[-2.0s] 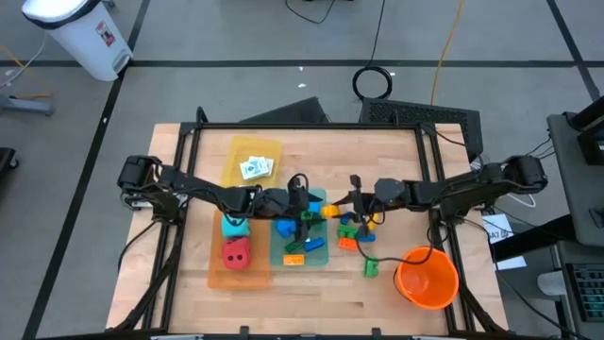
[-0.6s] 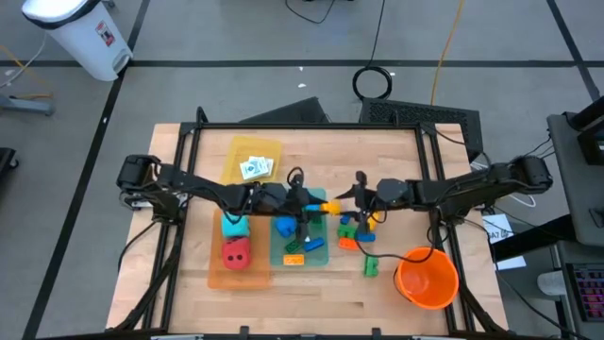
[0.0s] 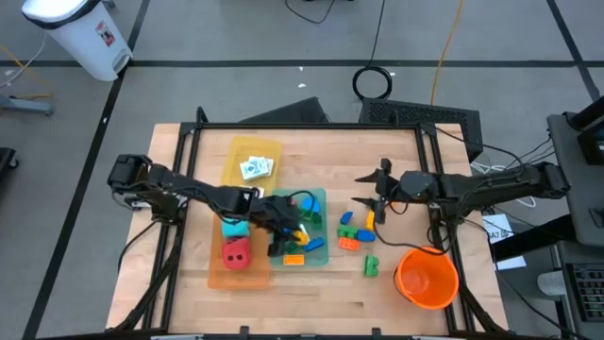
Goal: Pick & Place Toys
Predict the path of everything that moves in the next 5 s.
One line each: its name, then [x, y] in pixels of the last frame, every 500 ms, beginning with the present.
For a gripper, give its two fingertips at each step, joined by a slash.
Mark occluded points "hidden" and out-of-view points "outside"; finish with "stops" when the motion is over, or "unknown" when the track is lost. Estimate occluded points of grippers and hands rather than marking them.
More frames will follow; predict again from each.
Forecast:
yellow toy brick: [299, 237] [286, 239] stops
orange toy brick: hidden [381, 205] [381, 204] [376, 201] [365, 196] [360, 191] [364, 190] [368, 191] [368, 190] [364, 188] [361, 187]
small dark green toy brick: [372, 203] [372, 203] [372, 203] [367, 202] [357, 200] [351, 199] [336, 204] stops
robot's left gripper: [302, 232]/[301, 238] [291, 226]/[291, 238] [297, 217]/[299, 240] [298, 216]/[300, 238] stops
robot's right gripper: [353, 197]/[355, 182] [365, 204]/[368, 190] [382, 196]/[389, 188] [384, 198]/[385, 197] [353, 186]/[353, 185] [353, 195]/[358, 183] [358, 195]/[364, 181] [360, 191]/[366, 179] [370, 197]/[377, 187] [362, 190]/[367, 178] [361, 195]/[367, 182]

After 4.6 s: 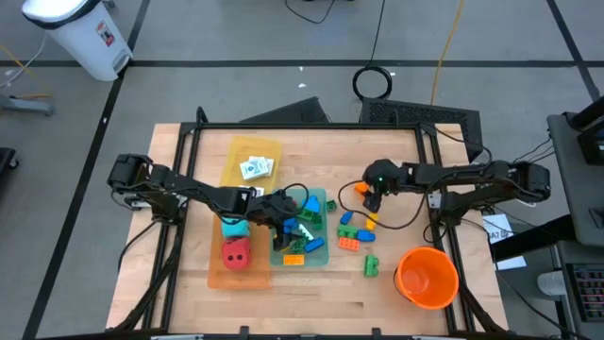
orange toy brick: [363, 188] [360, 187] [357, 186] [355, 184] [345, 186] [335, 191] [328, 196] [327, 199] [316, 206] [300, 219] [292, 229]
robot's left gripper: [300, 214]/[303, 237] [301, 213]/[303, 236] [302, 213]/[304, 236] [302, 213]/[304, 236] [312, 194]/[319, 216] [320, 185]/[329, 205] [320, 183]/[330, 202] [325, 193]/[328, 199] [320, 194]/[323, 201] [293, 217]/[296, 224] [295, 222]/[298, 235]
robot's right gripper: [361, 191]/[367, 180] [361, 196]/[367, 184] [355, 194]/[359, 184] [357, 189]/[358, 184] [349, 185]/[350, 180] [334, 195]/[335, 190] [328, 201]/[330, 195] [327, 204]/[328, 196] [335, 202]/[337, 192] [344, 188]/[347, 177] [337, 200]/[339, 189]

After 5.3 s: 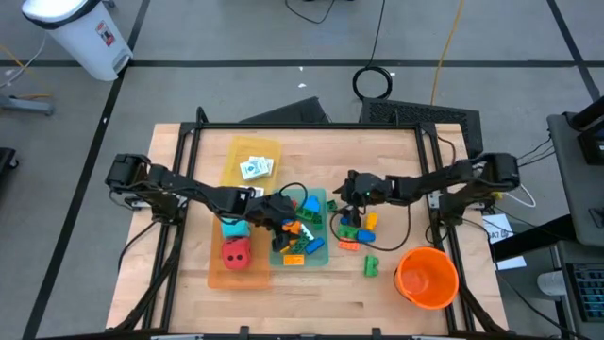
small dark green toy brick: [331, 205] [331, 205] [332, 205] [335, 201] [331, 206] [325, 210] [323, 209] [320, 209] [310, 212] hidden hidden
robot's left gripper: [297, 219]/[301, 237] [299, 218]/[302, 235] [300, 217]/[303, 235] [306, 213]/[309, 231] [314, 195]/[321, 212] [321, 199]/[327, 215] [325, 199]/[329, 210] [326, 201]/[327, 206] [312, 214]/[313, 219] [307, 246]/[306, 251] [312, 238]/[310, 252]
robot's right gripper: [332, 209]/[333, 193] [331, 214]/[330, 199] [330, 211]/[329, 202] [335, 202]/[335, 195] [330, 210]/[330, 203] [322, 213]/[323, 208] [323, 212]/[323, 206] [324, 209]/[326, 200] [339, 200]/[341, 192] stops

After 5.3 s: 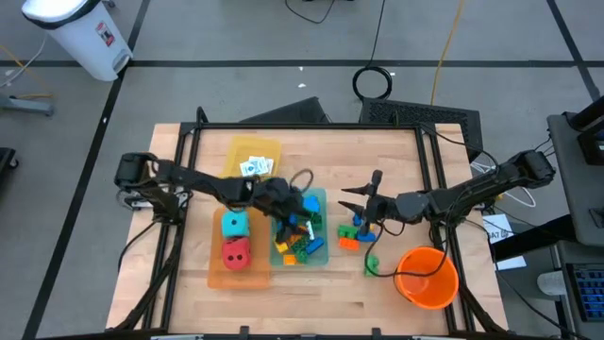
yellow toy brick: [371, 221] [371, 221] [371, 221] [367, 219] [361, 211] [358, 204] [356, 198] [341, 203] [331, 208] [329, 209] [314, 221]
robot's left gripper: [313, 221]/[311, 237] [305, 202]/[306, 218] [306, 201]/[307, 217] [306, 201]/[307, 217] [306, 201]/[307, 217] [306, 201]/[307, 217] [307, 203]/[308, 219] [319, 196]/[321, 213] [328, 199]/[329, 217] [328, 204]/[329, 213] [320, 201]/[320, 209]
robot's right gripper: [340, 200]/[342, 191] [357, 203]/[360, 192] [376, 223]/[376, 208] [365, 219]/[365, 205] [361, 214]/[359, 200] [362, 214]/[359, 202] [361, 206]/[360, 201] [337, 204]/[337, 199] [329, 213]/[328, 207] [327, 213]/[326, 207] [333, 212]/[332, 201]

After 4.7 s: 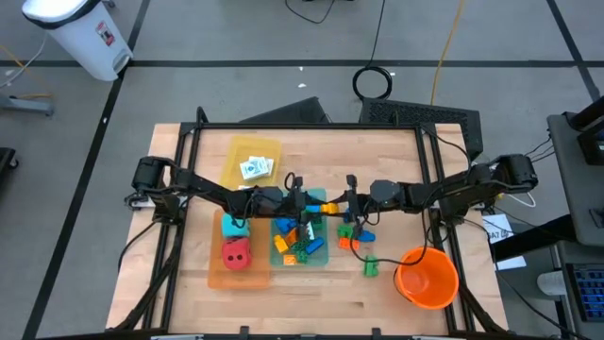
yellow toy brick: [329, 208] [304, 230] [302, 236] [300, 239] stops
small blue toy brick: [348, 214] [348, 214] [348, 214] [348, 214] [346, 212] [345, 211] [344, 208] [338, 201] [327, 207] [323, 206] [316, 205]
robot's left gripper: [328, 204]/[329, 211] [307, 223]/[306, 230] [304, 243]/[301, 252] [312, 224]/[308, 247] [312, 222]/[309, 245] [312, 219]/[311, 243] [315, 218]/[313, 242] [319, 195]/[325, 216] [327, 196]/[333, 216] [331, 199]/[335, 208] [324, 202]/[325, 207]
robot's right gripper: [327, 213]/[327, 206] [339, 210]/[338, 198] [345, 209]/[344, 197] [353, 221]/[353, 205] [346, 216]/[347, 201] [345, 216]/[345, 203] [345, 212]/[344, 207] [341, 203]/[341, 198] [330, 211]/[330, 207] [330, 210]/[330, 205] [338, 202]/[340, 197]

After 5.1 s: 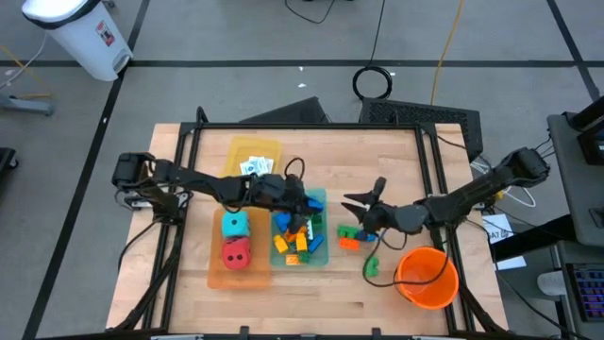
small blue toy brick: [314, 205] [299, 230] [291, 239] stops
bright green toy brick: [347, 231] [347, 231] [347, 231] [347, 231] [347, 231] [345, 229] [343, 224] [341, 220] [337, 221] [332, 220] [327, 219]
robot's left gripper: [320, 204]/[321, 209] [303, 229]/[303, 235] [302, 220]/[304, 231] [304, 212]/[309, 231] [315, 209]/[319, 229] [318, 208]/[322, 228] [320, 207]/[324, 226] [326, 208]/[334, 223] [341, 211]/[348, 226] [344, 215]/[347, 221] [335, 215]/[339, 223]
robot's right gripper: [342, 201]/[343, 196] [360, 199]/[361, 194] [358, 209]/[358, 206] [358, 223]/[357, 212] [350, 238]/[349, 221] [350, 233]/[350, 221] [348, 230]/[347, 222] [345, 224]/[345, 216] [340, 226]/[340, 217] [340, 227]/[341, 217] [349, 227]/[350, 212]

